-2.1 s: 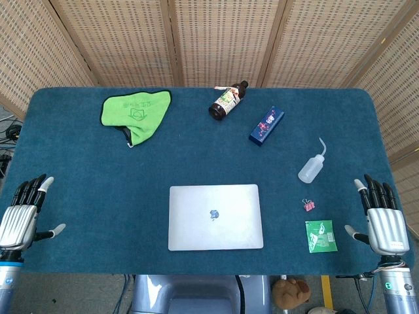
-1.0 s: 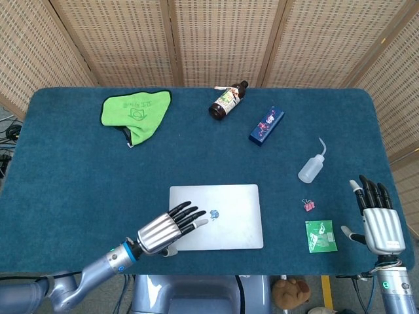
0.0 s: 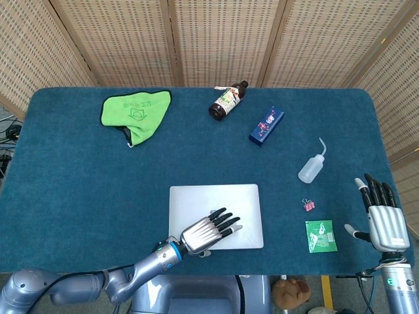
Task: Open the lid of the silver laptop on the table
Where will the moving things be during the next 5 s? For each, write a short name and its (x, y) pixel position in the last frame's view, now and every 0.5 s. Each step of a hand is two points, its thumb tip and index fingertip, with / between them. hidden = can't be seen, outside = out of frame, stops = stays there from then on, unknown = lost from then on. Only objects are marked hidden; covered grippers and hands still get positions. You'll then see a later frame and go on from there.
silver laptop: (215, 217) (219, 211) (219, 201) (219, 193) (219, 191) (218, 190) stops
left robot hand: (211, 251)/(242, 226) (219, 243)/(244, 224) (218, 230)/(242, 209) (218, 217)/(241, 195) (217, 212)/(239, 190) (217, 209)/(238, 187) (216, 207)/(237, 184) (214, 204)/(235, 180) (214, 204)/(234, 179) (211, 200)/(231, 175) (207, 192)/(226, 166)
right robot hand: (346, 225)/(356, 179) (346, 224)/(357, 178) (343, 227)/(347, 189) (326, 232)/(316, 213) (301, 233)/(285, 224) (281, 229)/(268, 218) (276, 230)/(263, 220) (275, 230)/(262, 219) (270, 228)/(259, 215) (266, 230)/(253, 219) (265, 231)/(251, 220)

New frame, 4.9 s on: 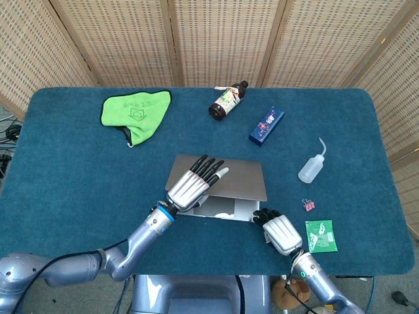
silver laptop: (217, 188) (217, 188) (217, 188) (217, 187) (218, 183) (218, 178) (219, 173) stops
left robot hand: (208, 195)/(228, 169) (203, 182)/(221, 154) (200, 173)/(218, 144) (198, 162)/(215, 132) (193, 152)/(209, 118) (193, 142)/(208, 107) (192, 133)/(207, 100) (192, 127)/(205, 97) (191, 127)/(204, 96) (173, 128)/(186, 94) (115, 144)/(115, 106)
right robot hand: (265, 231)/(251, 220) (263, 231)/(250, 220) (262, 230)/(248, 220) (264, 229)/(250, 219) (265, 229)/(252, 220) (265, 228)/(251, 219) (264, 228)/(250, 219) (264, 228)/(250, 218) (266, 226)/(253, 217) (283, 210)/(269, 198) (325, 194)/(313, 177)

